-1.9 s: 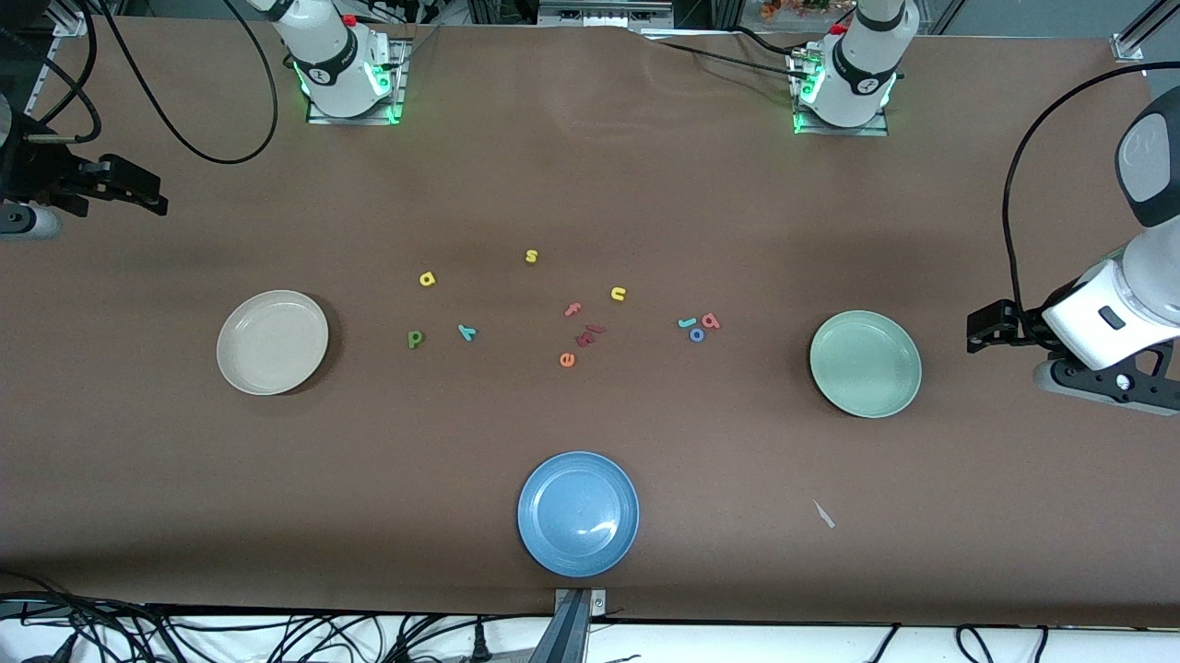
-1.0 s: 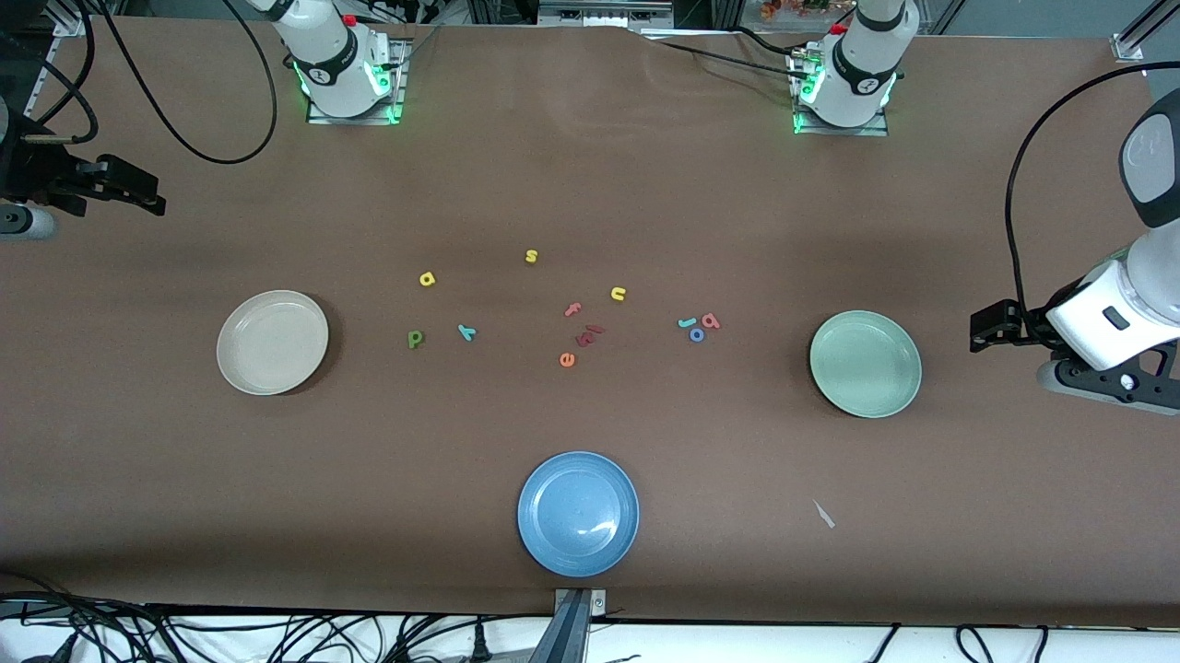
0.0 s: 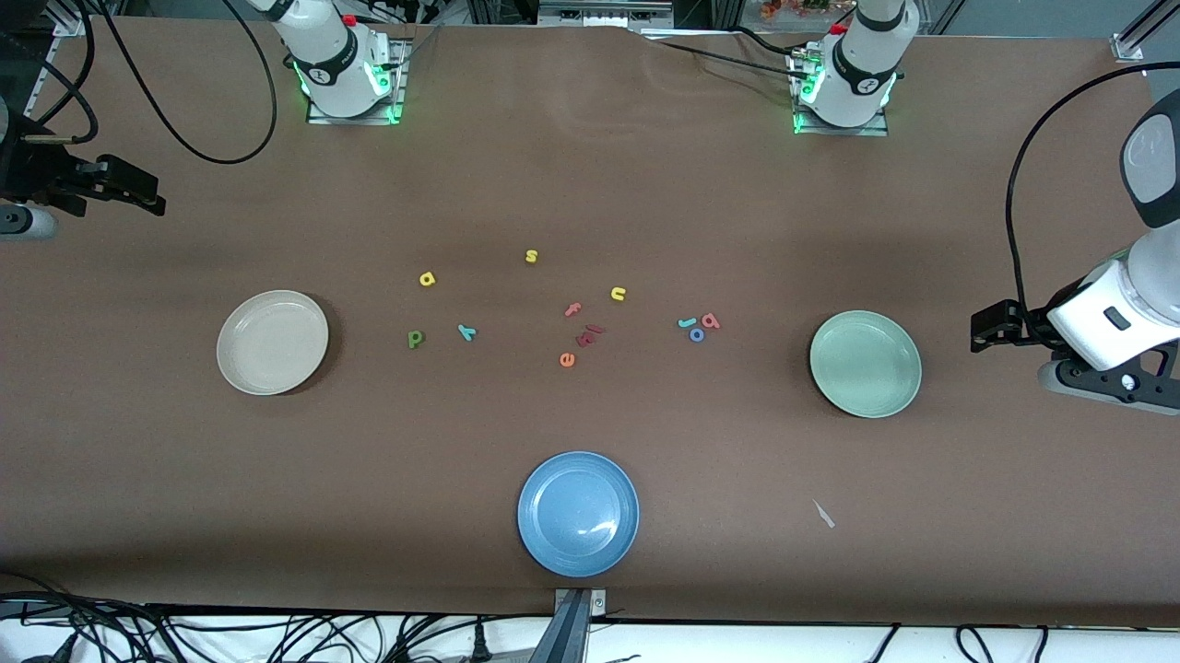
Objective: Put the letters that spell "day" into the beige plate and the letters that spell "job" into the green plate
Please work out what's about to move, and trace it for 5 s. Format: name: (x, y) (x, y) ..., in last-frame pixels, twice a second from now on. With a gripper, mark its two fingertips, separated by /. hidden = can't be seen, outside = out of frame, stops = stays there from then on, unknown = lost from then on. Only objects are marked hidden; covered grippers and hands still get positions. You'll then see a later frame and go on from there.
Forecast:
robot's left gripper: (976, 345)/(1051, 360) (979, 345)/(1054, 360) (979, 346)/(1054, 359) (978, 345)/(1052, 359) (976, 345)/(1050, 359) (974, 345)/(1049, 359) (974, 345)/(1049, 359) (972, 344)/(1046, 358) (948, 345)/(1019, 352) (856, 339)/(920, 330) (773, 346)/(826, 326)
robot's right gripper: (88, 210)/(160, 209) (88, 210)/(160, 209) (88, 210)/(160, 209) (88, 210)/(160, 209) (89, 211)/(161, 210) (89, 211)/(161, 210) (89, 211)/(161, 210) (88, 211)/(160, 211) (83, 211)/(154, 212) (98, 217)/(169, 216) (190, 235)/(258, 225)

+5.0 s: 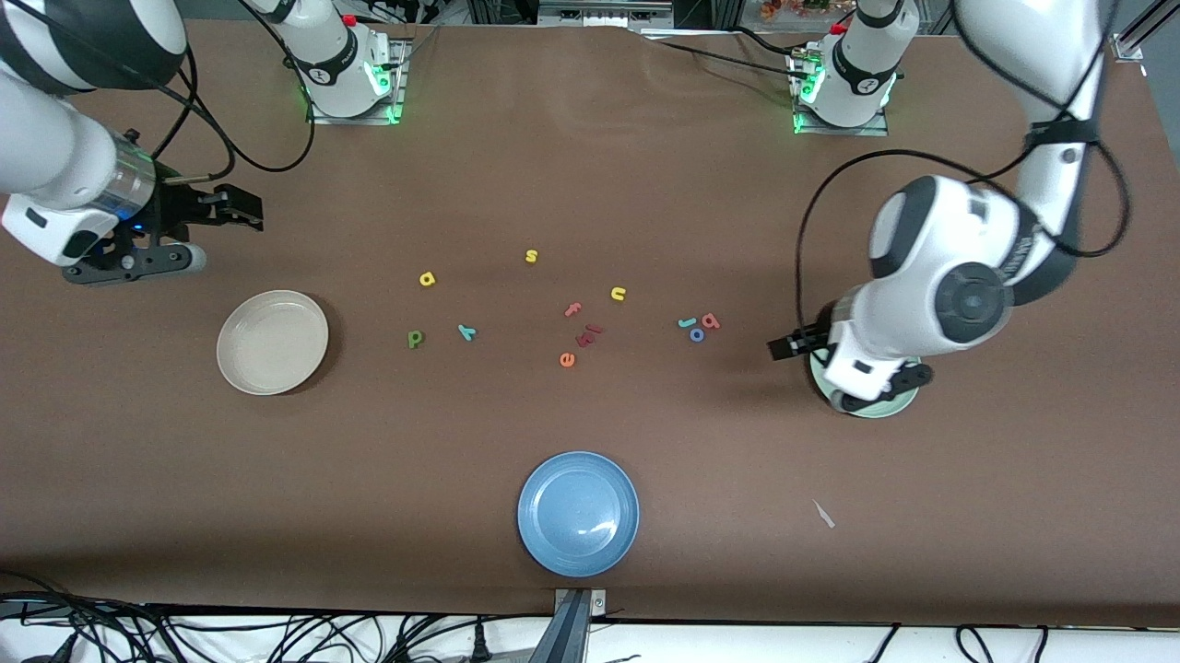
robot's left gripper: (776, 346)/(829, 326) (705, 336)/(746, 313) (707, 327)/(733, 311) (706, 326)/(728, 312) (700, 324)/(722, 311) (700, 325)/(720, 313) (703, 324)/(713, 318) (740, 343)/(752, 337) (834, 355)/(847, 351) (852, 353)/(866, 349) (827, 363)/(869, 350)
robot's right gripper: (189, 235)/(256, 225) (242, 254)/(305, 245) (313, 277)/(369, 268) (374, 280)/(421, 270) (413, 287)/(456, 275) (412, 286)/(454, 273) (412, 284)/(444, 273) (414, 287)/(442, 278) (409, 291)/(431, 284) stops

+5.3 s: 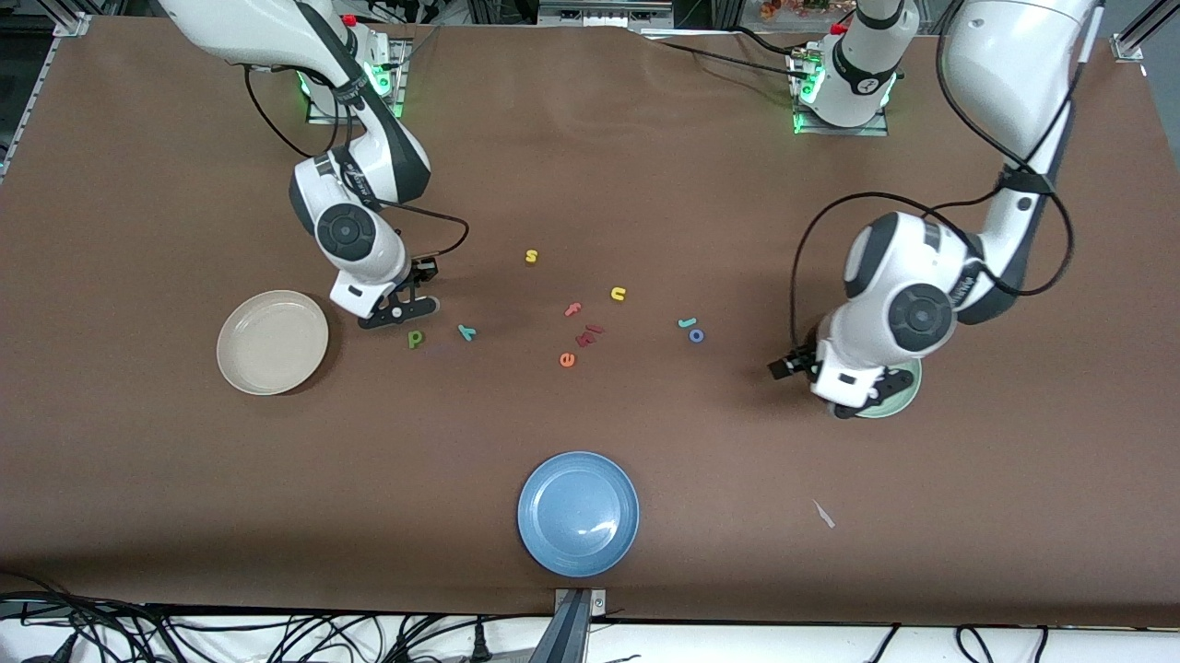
blue letter o: (695, 335) hidden hidden hidden hidden hidden hidden hidden hidden hidden (830, 352)
robot's left gripper: (776, 365)/(822, 342) (684, 355)/(724, 334) (683, 353)/(714, 336) (677, 342)/(707, 327) (685, 340)/(702, 331) (690, 340)/(700, 334) (746, 351)/(758, 345) (836, 347)/(849, 342) (823, 348)/(851, 339) (751, 345)/(796, 321) (675, 344)/(702, 311)
robot's right gripper: (399, 288)/(413, 285) (325, 321)/(341, 320) (270, 347)/(285, 343) (280, 356)/(322, 349) (353, 342)/(402, 348) (383, 343)/(428, 352) (393, 338)/(429, 344) (401, 340)/(422, 344) (406, 340)/(419, 343) (374, 339)/(389, 340) (294, 335)/(310, 333)

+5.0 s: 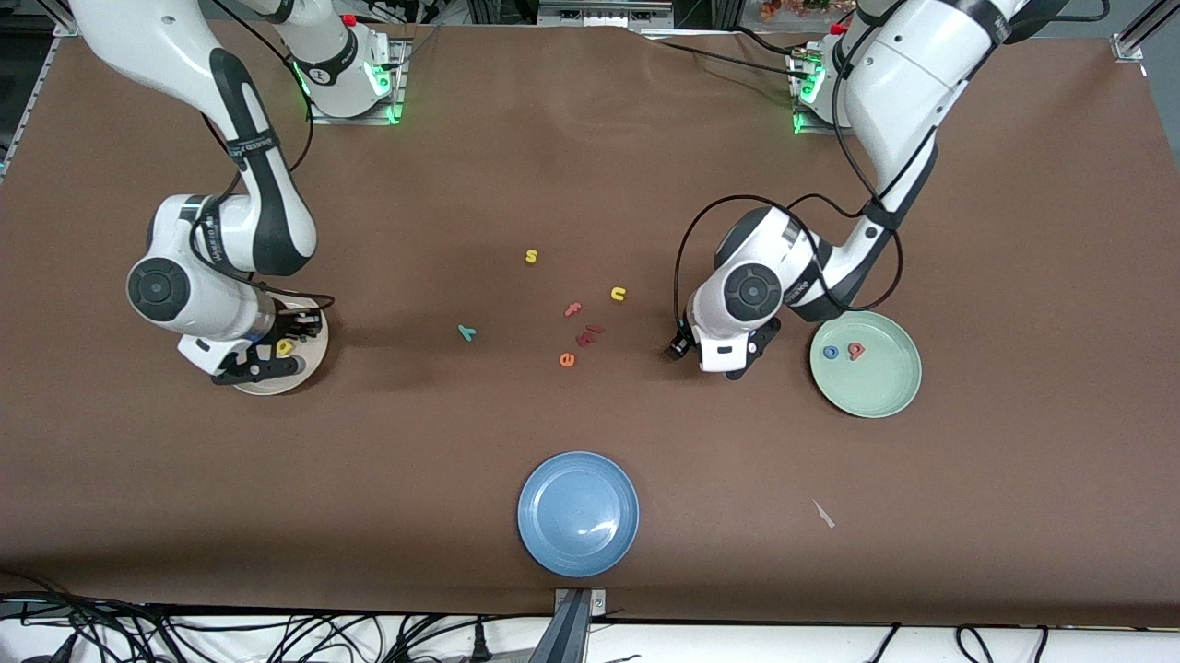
robot's left gripper: (675, 344)/(702, 311) (685, 348)/(699, 318) (680, 344)/(693, 314) (678, 338)/(686, 317) (684, 332)/(686, 329) (735, 349)/(738, 346) (864, 350)/(868, 348) (892, 343)/(896, 341) (893, 366)/(928, 354) (962, 356)/(1027, 337) (975, 348)/(1047, 338)
robot's right gripper: (296, 335)/(311, 333) (273, 330)/(309, 323) (329, 333)/(377, 318) (392, 340)/(438, 319) (433, 346)/(476, 323) (445, 345)/(484, 321) (451, 342)/(479, 325) (455, 340)/(478, 326) (461, 337)/(472, 330) (461, 334)/(472, 327) (404, 342)/(416, 337)

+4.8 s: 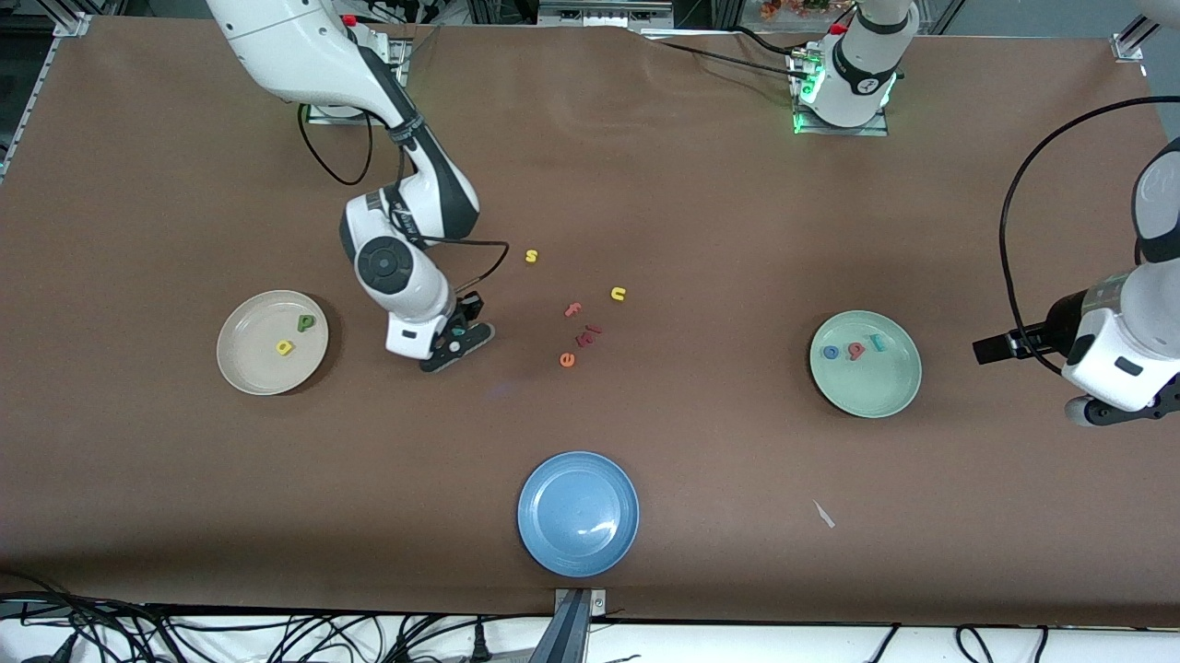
robot's left gripper: (979, 352)/(1048, 337) (952, 342)/(1025, 336) (961, 330)/(1033, 327) (949, 324)/(1021, 327) (951, 316)/(1023, 322) (941, 304)/(1013, 313) (943, 300)/(1016, 310) (947, 299)/(1019, 311) stops
robot's right gripper: (452, 334)/(463, 328) (346, 343)/(359, 339) (267, 340)/(281, 338) (249, 344)/(290, 339) (286, 329)/(342, 328) (311, 310)/(368, 308) (247, 258)/(310, 256) (165, 204)/(235, 202) (134, 191)/(206, 188) (129, 205)/(201, 202) (129, 216)/(200, 212)

